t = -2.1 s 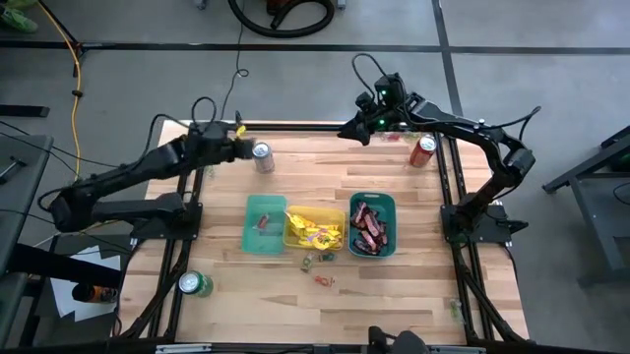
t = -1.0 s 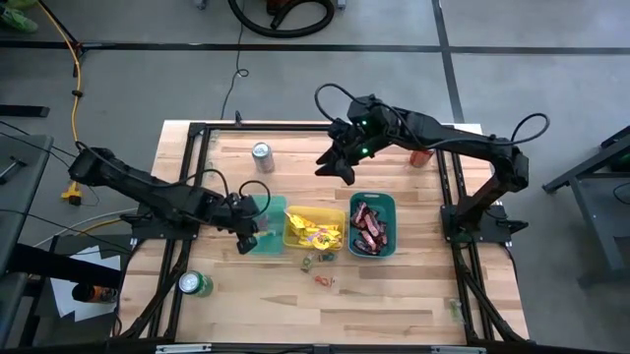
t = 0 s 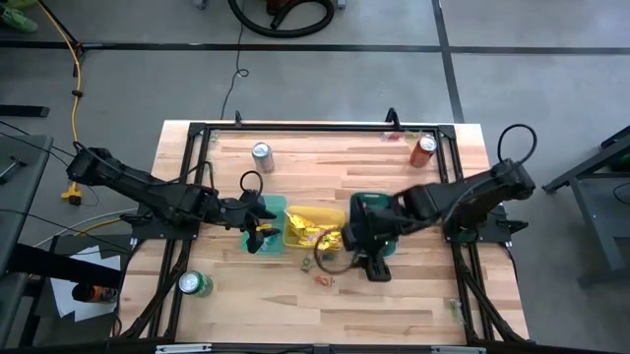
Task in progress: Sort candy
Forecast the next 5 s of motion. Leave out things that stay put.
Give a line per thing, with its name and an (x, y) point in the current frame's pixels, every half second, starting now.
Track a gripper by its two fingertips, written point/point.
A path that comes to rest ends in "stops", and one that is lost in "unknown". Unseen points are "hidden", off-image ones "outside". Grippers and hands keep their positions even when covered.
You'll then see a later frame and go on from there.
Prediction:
red wrapped candy: (324, 281) hidden hidden hidden hidden hidden hidden (261, 222) stops
robot's left gripper: (276, 219)/(279, 231) (275, 223)/(276, 237) (271, 216)/(273, 230) (271, 214)/(274, 228) (269, 199)/(271, 214) (240, 151)/(242, 166) stops
robot's right gripper: (352, 267)/(349, 252) (332, 305)/(333, 289) (322, 293)/(327, 280) (329, 290)/(334, 277) (310, 277)/(310, 276) (267, 235)/(267, 235) (270, 246)/(274, 232) (354, 297)/(355, 279) (437, 333)/(447, 320) (448, 317)/(458, 304) (449, 313)/(450, 311)

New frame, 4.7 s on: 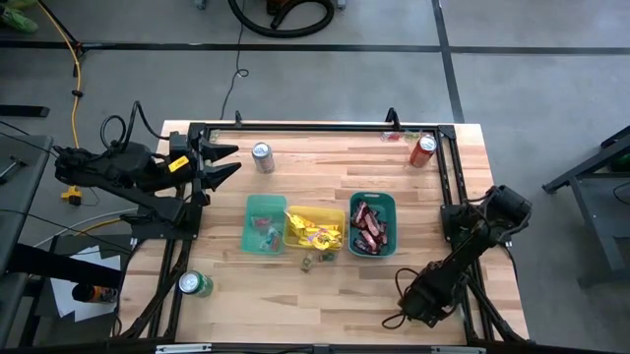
light green wrapped candy: (457, 310) hidden hidden hidden (262, 231) stops
robot's left gripper: (239, 148)/(241, 163) (239, 150)/(242, 164) (240, 151)/(242, 164) (240, 151)/(242, 164) (242, 156)/(244, 171) (243, 146)/(255, 154) (206, 171)/(221, 169) (204, 172)/(217, 167) (208, 175)/(219, 170) (225, 165)/(226, 165) (253, 167)/(253, 167)
robot's right gripper: (450, 315)/(459, 303) (416, 318)/(417, 317) (297, 252)/(298, 251) (264, 220)/(267, 215) (272, 213)/(278, 200) (334, 183)/(344, 169) (353, 150)/(361, 136) (350, 134)/(357, 122) (350, 133)/(357, 122) (349, 132)/(356, 122) (333, 136)/(337, 126)

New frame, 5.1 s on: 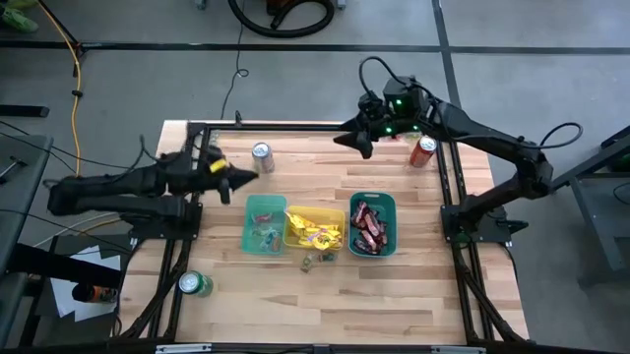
robot's left gripper: (258, 175)/(258, 175) (261, 214)/(261, 214) (258, 217)/(260, 225) (265, 205)/(267, 214) (249, 184)/(247, 196) (240, 183)/(236, 197) (241, 173)/(239, 186) stops
robot's right gripper: (334, 140)/(338, 129) (355, 145)/(359, 134) (361, 151)/(365, 138) (361, 156)/(364, 142) (351, 186)/(352, 172) (318, 235)/(322, 221) (320, 279)/(322, 261) (323, 277)/(321, 260) (323, 275)/(321, 260) (323, 264)/(323, 253) (319, 274)/(319, 274)

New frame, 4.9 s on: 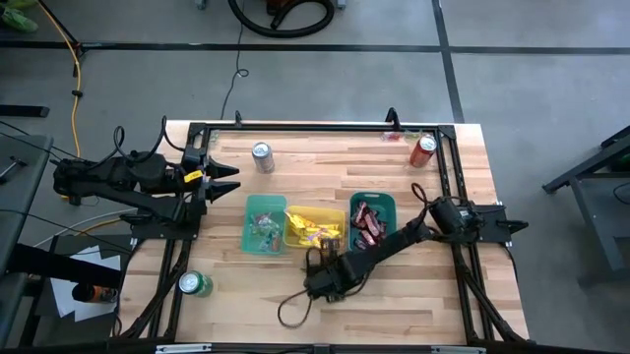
robot's right gripper: (324, 268)/(324, 267) (282, 257)/(282, 257) (245, 237)/(245, 237) (244, 237)/(246, 222) (270, 256)/(268, 238) (298, 280)/(296, 262) (306, 281)/(303, 266) (299, 265)/(299, 264) (251, 249)/(251, 249) (249, 230)/(249, 230) (249, 225)/(249, 225)

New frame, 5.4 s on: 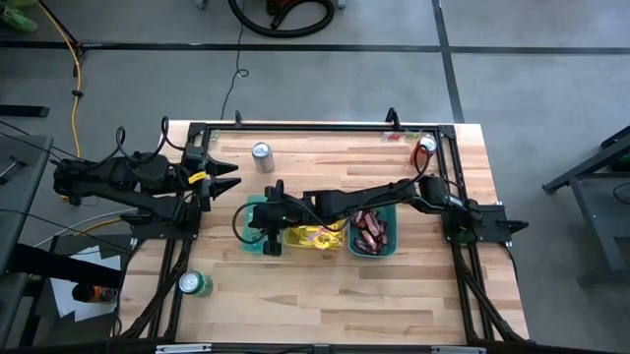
robot's left gripper: (239, 169)/(241, 179) (240, 168)/(241, 179) (240, 161)/(237, 175) (248, 175)/(243, 186) (246, 170)/(241, 181) (245, 169)/(241, 180) (245, 169)/(240, 180) (263, 165)/(264, 174) (233, 104)/(247, 106) (217, 130)/(229, 126) (215, 151)/(225, 144)
robot's right gripper: (249, 225)/(249, 225) (250, 221)/(250, 221) (292, 207)/(292, 207) (329, 205)/(329, 205) (291, 206)/(291, 206) (260, 214)/(260, 212) (267, 219)/(270, 205) (333, 182)/(340, 168) (365, 158)/(373, 147) (364, 154)/(370, 142) (367, 140)/(374, 130)

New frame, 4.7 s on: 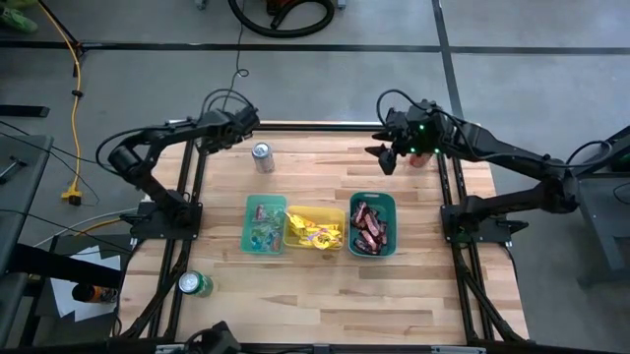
robot's left gripper: (216, 143)/(227, 138) (214, 154)/(223, 147) (202, 146)/(210, 138) (207, 152)/(210, 149) (224, 121)/(224, 121) (220, 117)/(220, 117) (201, 160)/(201, 160) (155, 147)/(155, 147) (133, 128)/(133, 128) (96, 101)/(96, 101) (60, 54)/(60, 54)

